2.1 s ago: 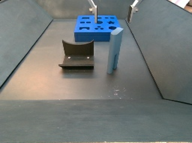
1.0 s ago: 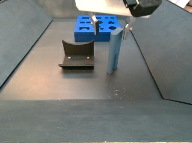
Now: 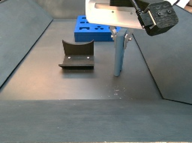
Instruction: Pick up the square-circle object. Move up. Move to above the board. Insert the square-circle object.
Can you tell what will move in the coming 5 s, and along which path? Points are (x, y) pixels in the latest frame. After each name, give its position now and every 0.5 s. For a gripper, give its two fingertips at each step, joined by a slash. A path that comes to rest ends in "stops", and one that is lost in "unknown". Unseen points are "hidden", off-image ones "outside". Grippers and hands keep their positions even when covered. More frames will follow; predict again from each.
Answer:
gray-blue square-circle peg: (120, 52) (121, 50) (121, 49) (123, 41) (123, 29) (121, 18) (121, 8) (118, 4) (112, 1) hidden hidden
gripper: (115, 46)/(126, 48) (115, 45)/(127, 47) (116, 43)/(128, 45) (117, 36)/(129, 37) (117, 23)/(130, 25) (116, 1)/(132, 4) outside outside outside outside outside

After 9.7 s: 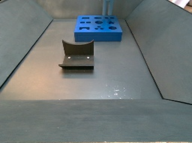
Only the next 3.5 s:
gray-blue square-circle peg: (108, 5) (108, 5) (109, 5) (110, 6) (111, 6) (112, 6) (112, 6) (113, 6)
gripper: outside outside outside outside outside outside (111, 0)/(112, 3) (113, 5)/(114, 7)

